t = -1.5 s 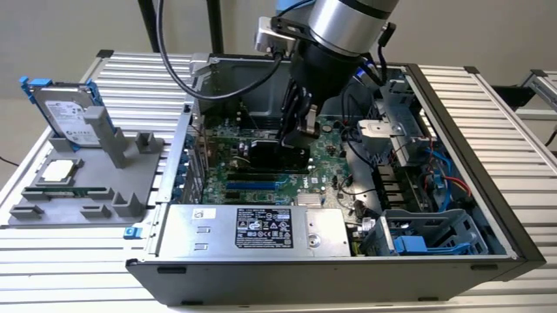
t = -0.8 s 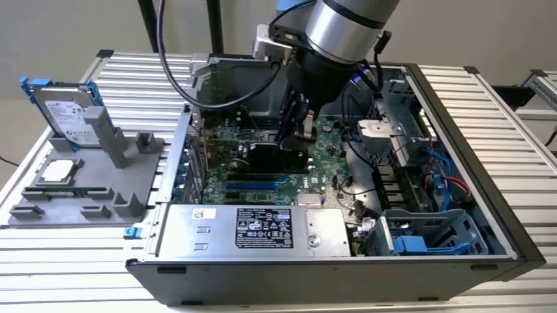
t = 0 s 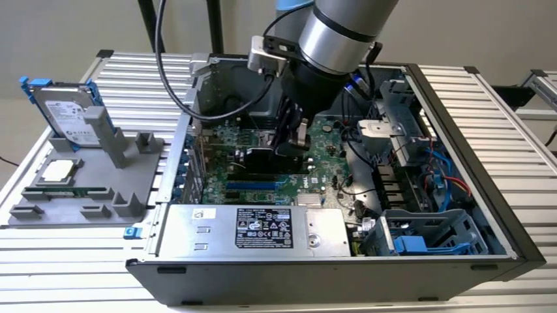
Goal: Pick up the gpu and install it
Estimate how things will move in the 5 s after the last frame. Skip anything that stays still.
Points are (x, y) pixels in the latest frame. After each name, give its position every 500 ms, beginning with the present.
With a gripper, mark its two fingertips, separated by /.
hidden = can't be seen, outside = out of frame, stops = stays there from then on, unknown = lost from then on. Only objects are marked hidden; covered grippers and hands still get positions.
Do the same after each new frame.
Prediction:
black graphics card: (256, 160) (254, 162) (252, 165) (251, 167) (249, 168) (248, 170) stops
gripper: (273, 157)/(273, 157) (272, 159)/(272, 159) (270, 161)/(270, 161) (269, 164)/(269, 164) (267, 166)/(267, 166) stops

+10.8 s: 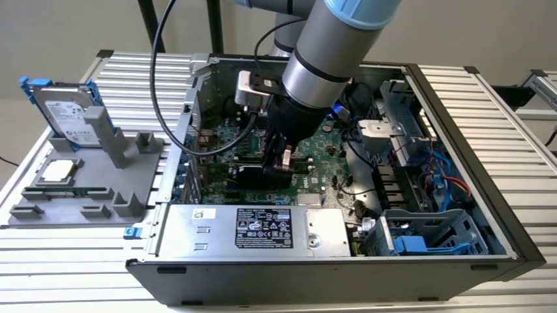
gripper: (262, 174)/(262, 174) (262, 174)/(262, 174) (262, 174)/(262, 174) (262, 174)/(262, 174) (262, 175)/(262, 175) (262, 175)/(262, 175) (264, 152)/(265, 191) (264, 148)/(265, 188) (265, 139)/(265, 179) (269, 137)/(270, 177) (275, 137)/(277, 177)

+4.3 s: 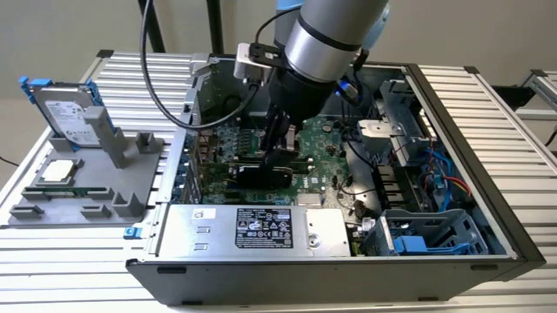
gripper: (266, 136)/(267, 177) (273, 138)/(275, 178) (277, 135)/(279, 176) (279, 132)/(282, 173) (279, 147)/(280, 163) (278, 156)/(278, 156) (278, 156)/(278, 156) (278, 156)/(278, 156) (278, 154)/(278, 154) (279, 150)/(279, 150) (278, 147)/(278, 147)

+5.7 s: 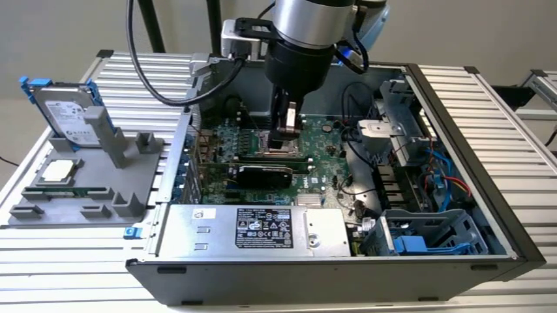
gripper: (273, 146)/(273, 146) (268, 146)/(268, 146) (260, 146)/(260, 146) (252, 146)/(252, 146) (245, 146)/(245, 146) (240, 146)/(240, 146) (236, 146)/(236, 146) (233, 146)/(233, 146) (230, 146)/(230, 146) (226, 146)/(226, 146) (223, 146)/(223, 146)

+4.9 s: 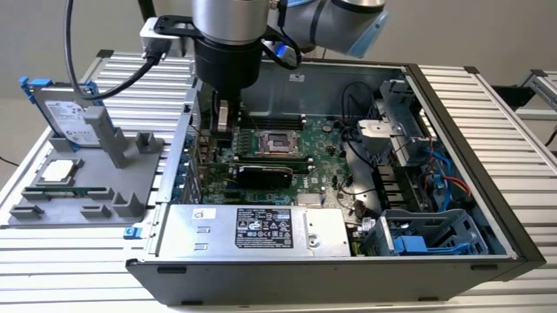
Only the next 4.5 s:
gripper: (223, 146)/(223, 146) (219, 147)/(219, 147) (217, 148)/(217, 148) (217, 149)/(217, 149) (212, 152)/(212, 152) (210, 153)/(210, 153) (207, 152)/(207, 152) (204, 151)/(204, 151) stops

